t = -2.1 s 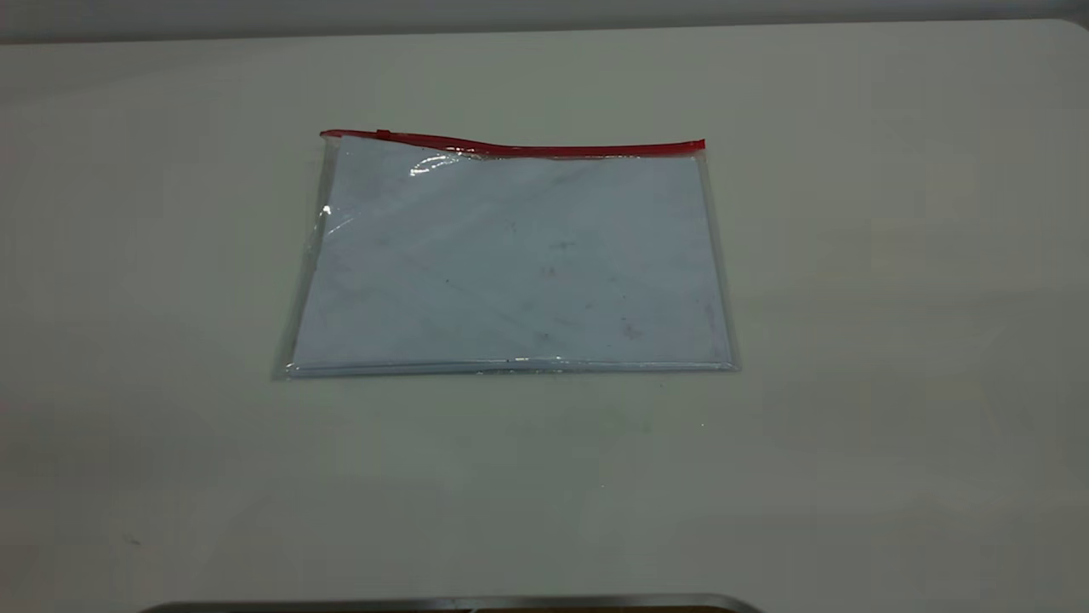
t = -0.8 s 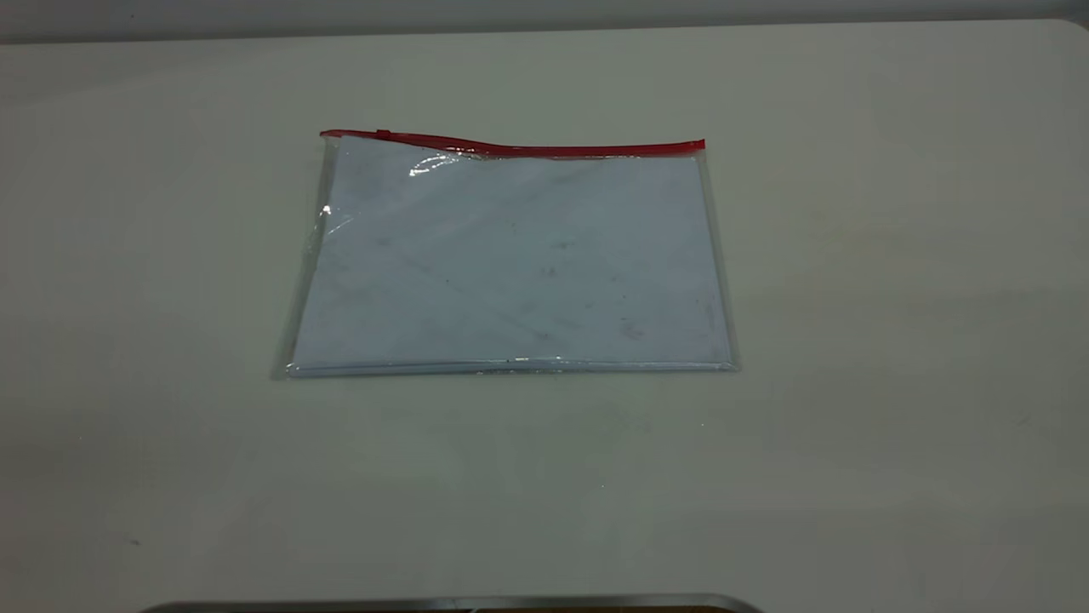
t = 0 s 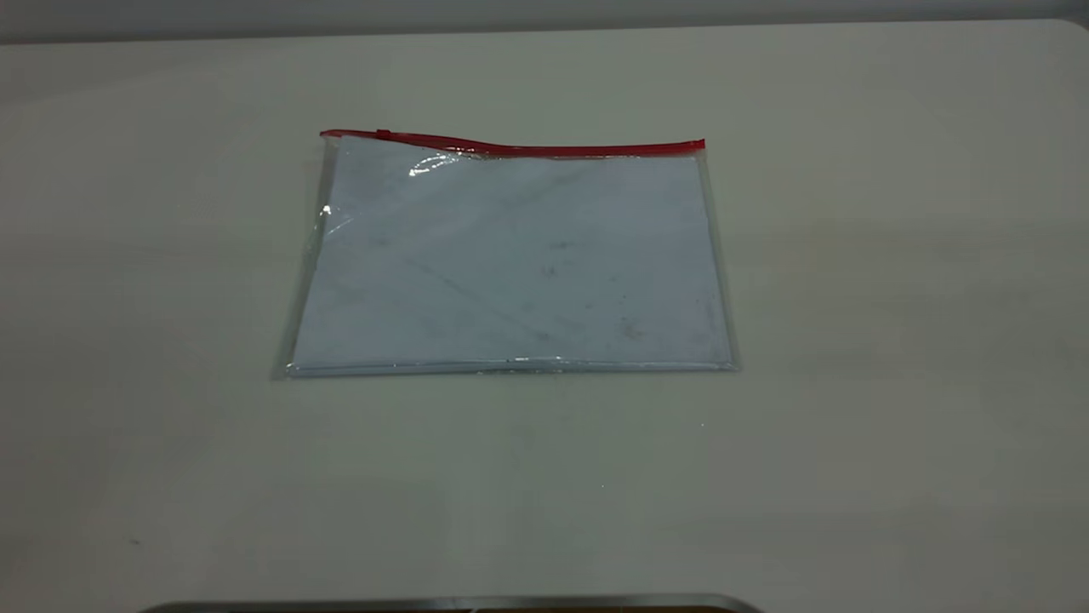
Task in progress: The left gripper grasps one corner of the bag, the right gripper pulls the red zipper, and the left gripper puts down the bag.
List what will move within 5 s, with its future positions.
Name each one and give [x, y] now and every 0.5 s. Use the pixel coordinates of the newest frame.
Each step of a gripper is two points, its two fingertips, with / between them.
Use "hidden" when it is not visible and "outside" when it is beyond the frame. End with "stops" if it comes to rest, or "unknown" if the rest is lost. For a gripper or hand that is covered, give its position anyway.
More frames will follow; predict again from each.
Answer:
clear plastic bag with red zipper: [514, 255] [514, 255] [514, 255] [514, 255] [514, 255] [512, 251] [509, 247] [532, 267] [534, 267] [530, 265] [516, 252]
robot's left gripper: outside outside [84, 66]/[156, 67] [263, 123]/[312, 120] [347, 178]/[386, 166] [377, 164]/[380, 164] [387, 142]/[388, 145] [423, 143]/[424, 146] [427, 142]/[427, 145] [427, 141]/[428, 145] [410, 93]/[410, 96]
robot's right gripper: outside outside outside [640, 81]/[680, 81] [628, 87]/[668, 88] [581, 12]/[619, 15] [459, 20]/[485, 23] [411, 81]/[437, 82] [420, 107]/[448, 108] [436, 110]/[438, 110] [448, 85]/[450, 85]

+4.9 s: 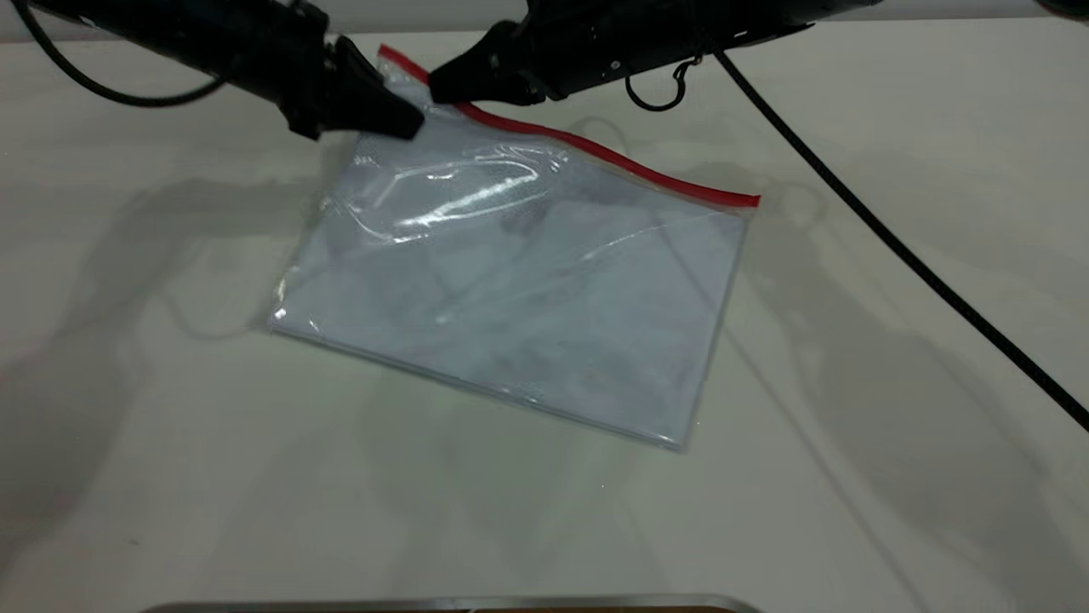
clear plastic bag with red zipper: [524, 262] [491, 221] [465, 182] [438, 140] [434, 158] [439, 199] [488, 273] [493, 286] stops
robot's left gripper: [414, 114]/[415, 117] [417, 41]/[418, 43] [417, 8]/[418, 11] outside outside [387, 29]/[388, 30] [357, 70]/[376, 45] outside outside outside outside
robot's right gripper: [443, 98]/[445, 98] [474, 59]/[475, 59] [495, 60]/[497, 60] [610, 111]/[612, 111] [681, 157]/[682, 156] [664, 50]/[681, 57] outside outside outside outside outside

